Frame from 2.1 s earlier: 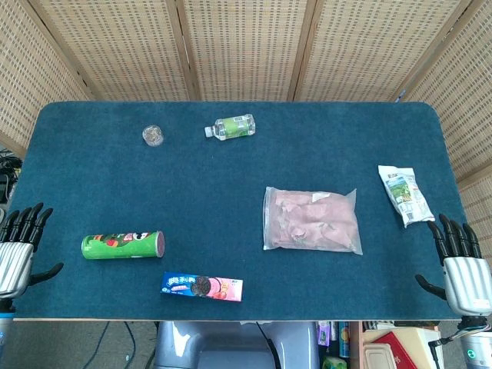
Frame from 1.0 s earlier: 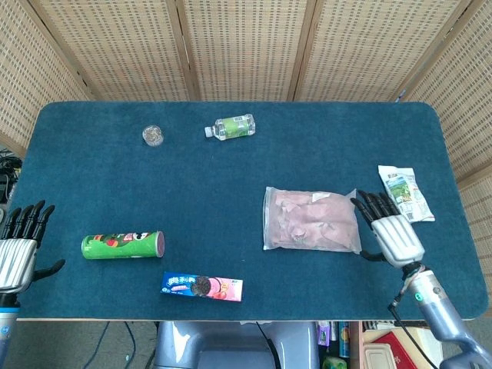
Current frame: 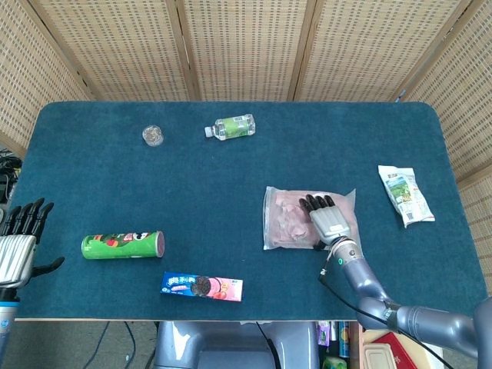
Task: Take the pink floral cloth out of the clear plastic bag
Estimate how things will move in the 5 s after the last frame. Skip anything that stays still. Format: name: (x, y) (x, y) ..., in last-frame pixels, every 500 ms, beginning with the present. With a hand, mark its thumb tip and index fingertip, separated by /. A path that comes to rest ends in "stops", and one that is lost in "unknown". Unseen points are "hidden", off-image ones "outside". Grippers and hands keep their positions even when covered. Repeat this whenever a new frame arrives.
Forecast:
clear plastic bag: (312, 220) (311, 218) (308, 221) (276, 215) (232, 210) (220, 205) (221, 199) (221, 200) (221, 199) (222, 201) (224, 202)
pink floral cloth: (314, 220) (312, 218) (308, 221) (276, 215) (232, 210) (221, 205) (222, 199) stops
left robot hand: (64, 258)/(53, 203) (65, 259)/(56, 204) (68, 259)/(59, 204) (83, 247)/(80, 192) (118, 224)/(122, 172) (152, 214)/(161, 179) (161, 216)/(170, 181) (176, 218)/(184, 178) (181, 217)/(192, 180) (186, 217)/(196, 183) (189, 214)/(199, 185)
right robot hand: (314, 247)/(300, 200) (324, 240)/(311, 195) (319, 233)/(311, 208) (290, 225)/(280, 198) (246, 220)/(236, 194) (233, 216)/(224, 189) (234, 212)/(227, 185) stops

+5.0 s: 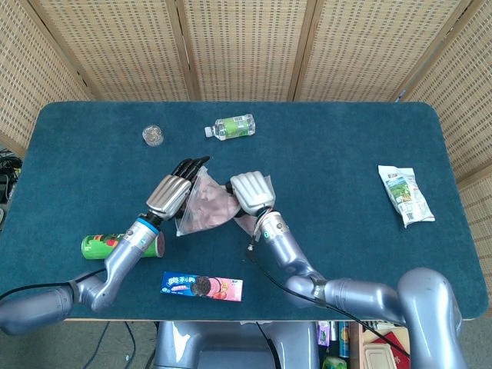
left robot hand: (189, 214)/(199, 185) (193, 214)/(201, 192) (196, 213)/(200, 199) (194, 202)/(201, 187) (196, 198)/(202, 182) (196, 197)/(203, 181) (196, 196)/(203, 181) (197, 196)/(204, 180) (197, 197)/(204, 182) stops
right robot hand: (235, 215)/(228, 186) (240, 219)/(232, 189) (250, 223)/(237, 174) (293, 220)/(271, 173) (307, 227)/(286, 205) (292, 234)/(275, 237) (264, 236)/(250, 245) (251, 229)/(239, 239) (247, 226)/(236, 235) stops

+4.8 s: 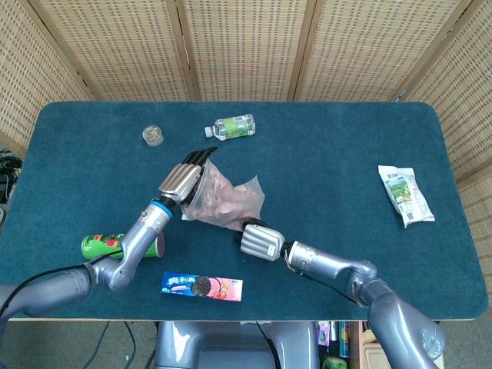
clear plastic bag: (224, 200) (223, 200) (223, 201) (223, 202) (227, 201) (244, 199) (269, 194) (300, 182) (317, 184) (321, 175) (321, 179)
pink floral cloth: (224, 200) (223, 200) (223, 201) (222, 201) (219, 196) (207, 186) (185, 171) (152, 159) (141, 176) (152, 188) (165, 193)
left robot hand: (195, 199)/(202, 184) (194, 200)/(201, 184) (193, 200)/(200, 184) (191, 199)/(199, 175) (181, 188)/(187, 160) (146, 170)/(150, 138) (91, 152)/(91, 118) (35, 141)/(28, 104) outside (43, 171)/(27, 113) (51, 188)/(30, 125)
right robot hand: (244, 226)/(238, 234) (242, 224)/(237, 233) (241, 225)/(236, 234) (242, 225)/(238, 233) (256, 221)/(252, 228) (279, 212)/(274, 220) (305, 201)/(299, 209) (340, 186)/(332, 194) (358, 183)/(349, 192) (359, 181)/(351, 184) (358, 197)/(342, 186)

